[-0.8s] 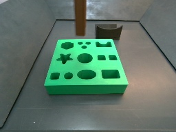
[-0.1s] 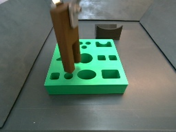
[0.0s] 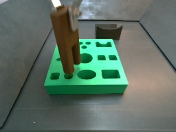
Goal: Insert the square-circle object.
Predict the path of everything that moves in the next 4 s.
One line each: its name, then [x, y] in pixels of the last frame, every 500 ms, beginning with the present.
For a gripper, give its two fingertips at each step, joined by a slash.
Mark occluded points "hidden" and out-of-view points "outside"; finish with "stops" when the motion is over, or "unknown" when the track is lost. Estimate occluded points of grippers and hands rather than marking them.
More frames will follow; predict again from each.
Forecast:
brown two-pronged square-circle peg: [67, 39] [67, 46] [59, 47] [56, 48] [56, 49] [56, 50] [54, 51] [55, 56] [58, 61]
robot gripper: [75, 30]/[62, 27] [73, 39]/[65, 33] [61, 43]/[59, 36] [56, 45]/[56, 38] [55, 46]/[57, 39] [54, 47]/[57, 40] [51, 49]/[54, 42] [52, 55]/[55, 47] [57, 61]/[60, 54]

